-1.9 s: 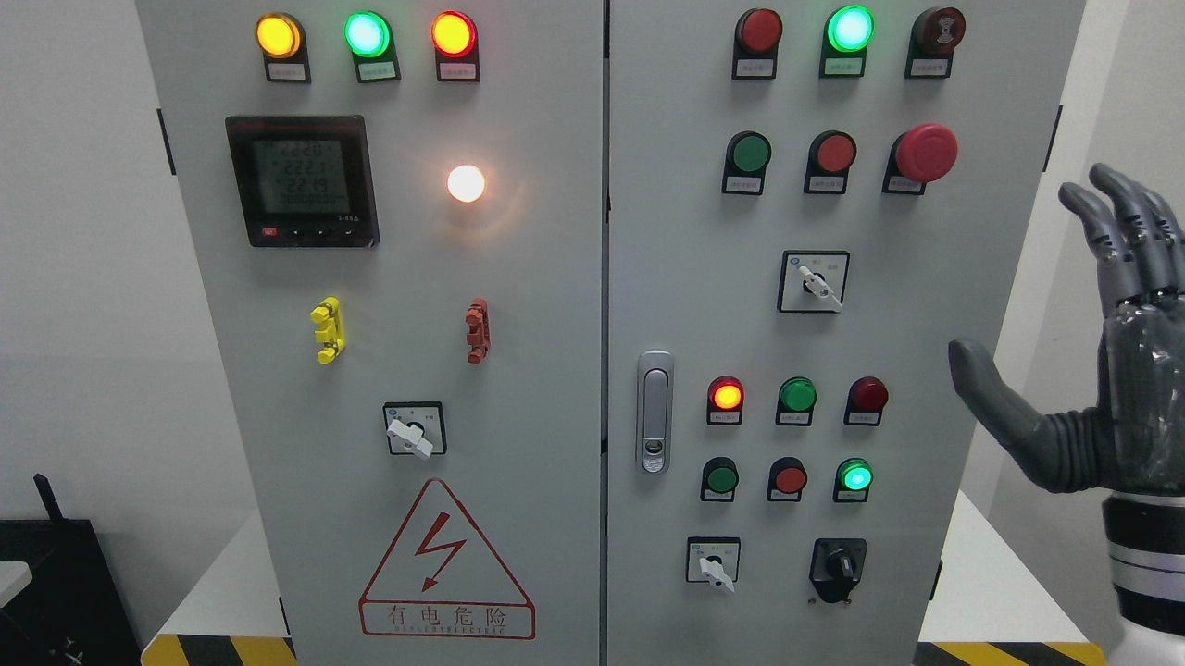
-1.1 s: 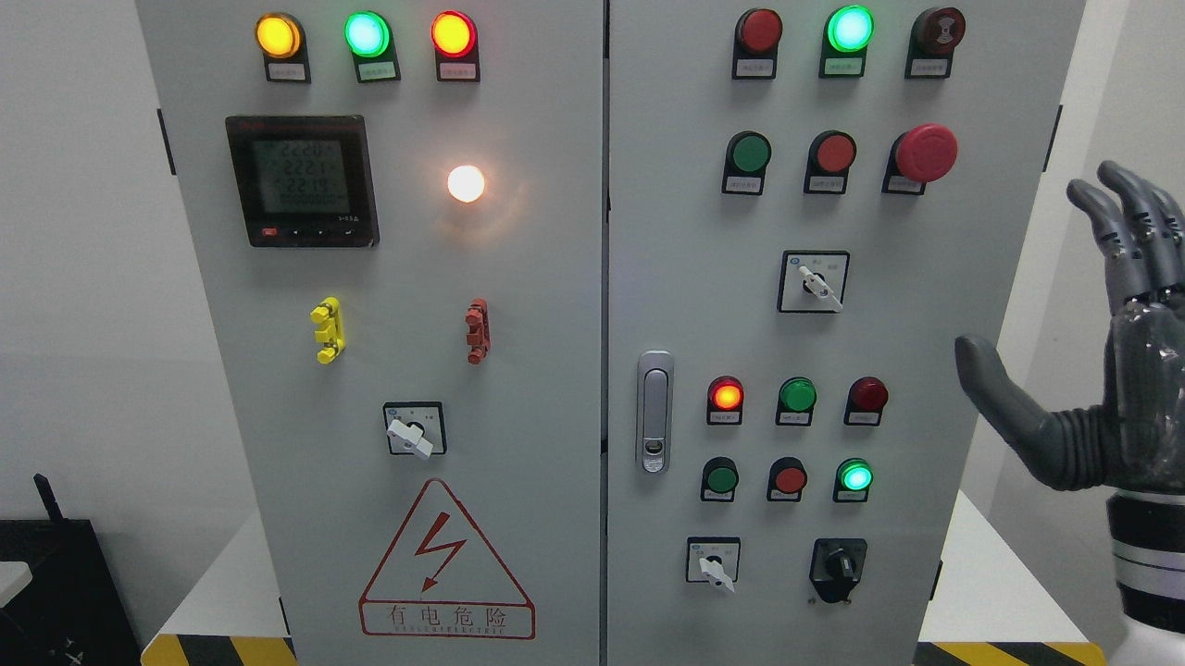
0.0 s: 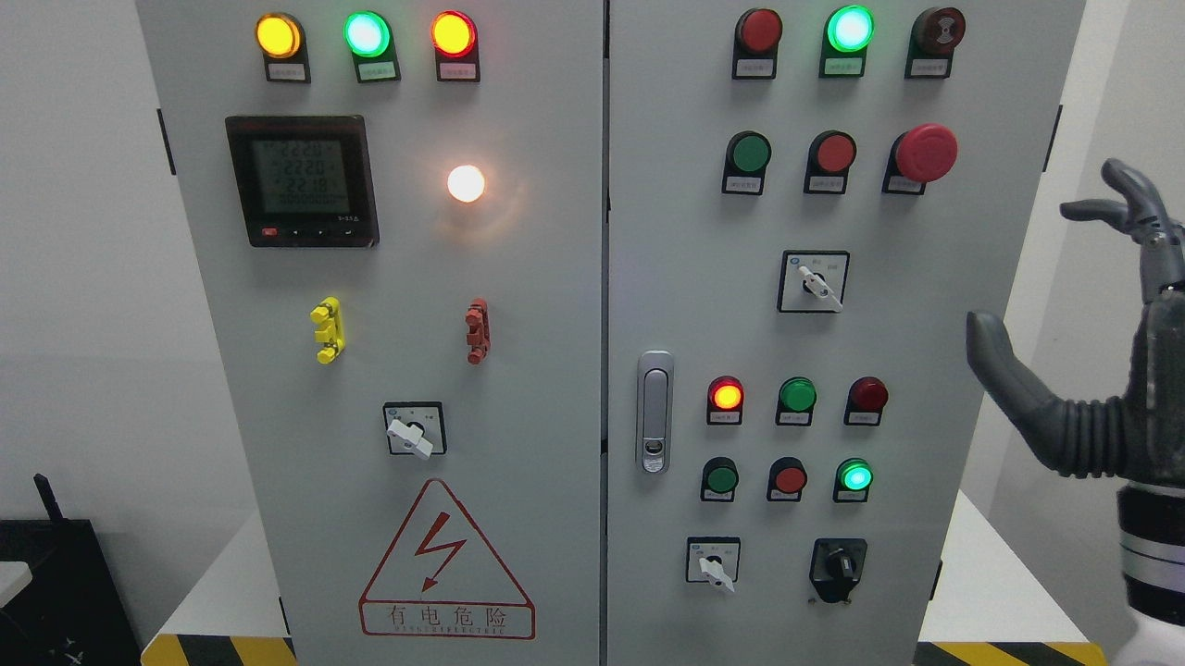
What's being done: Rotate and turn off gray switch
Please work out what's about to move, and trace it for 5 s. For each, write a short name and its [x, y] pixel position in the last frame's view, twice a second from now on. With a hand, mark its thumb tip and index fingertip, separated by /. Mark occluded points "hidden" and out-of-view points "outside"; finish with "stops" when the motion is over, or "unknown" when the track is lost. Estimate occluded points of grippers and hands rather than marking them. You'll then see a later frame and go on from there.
gray five-fingered robot hand: [981, 318]/[1109, 168] [970, 324]/[1065, 202] [942, 339]/[996, 272] [916, 342]/[963, 294] [889, 346]/[931, 316] [881, 330]/[930, 300] [863, 323]/[915, 292] [845, 313]/[896, 290] [827, 302]/[878, 290] [814, 301]/[862, 293] [801, 302]/[849, 296]

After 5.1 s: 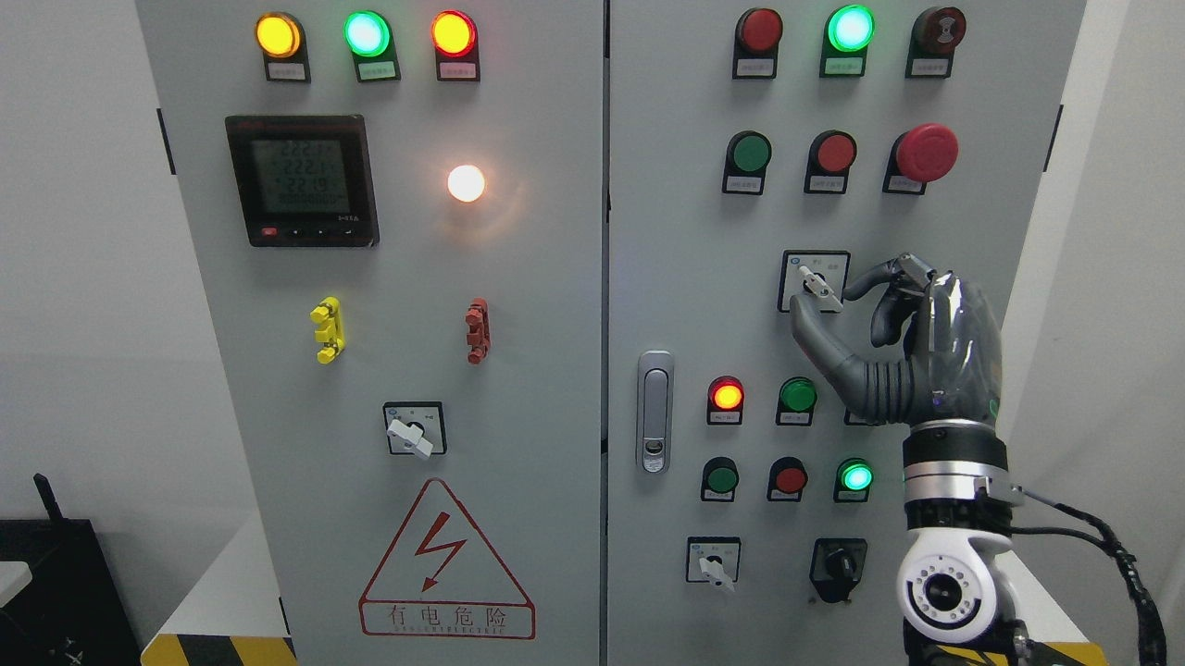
gray five-fingered robot hand: [798, 302]/[846, 296] [783, 300]/[833, 294] [779, 300]/[826, 292] [778, 298]/[822, 292] [780, 296]/[823, 292] [782, 294]/[825, 292] [784, 292]/[826, 292] [785, 290]/[826, 292] [788, 286]/[826, 292] stops

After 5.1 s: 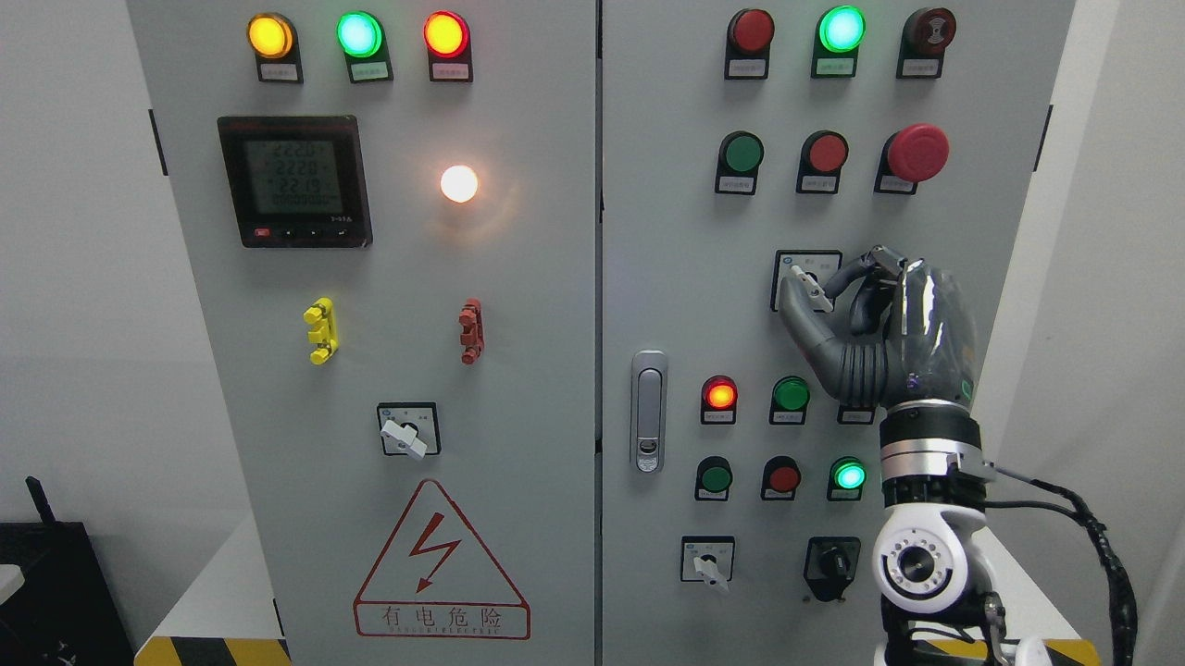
gray five-fingered robot hand: [791, 278]/[826, 290] [792, 276]/[826, 290] [794, 275]/[826, 292] [802, 270]/[826, 296] [802, 269]/[826, 297] [796, 276]/[826, 298] [801, 279]/[837, 298] [815, 277]/[854, 297] [824, 273]/[863, 296] [831, 285]/[873, 292] [840, 346]/[887, 295]

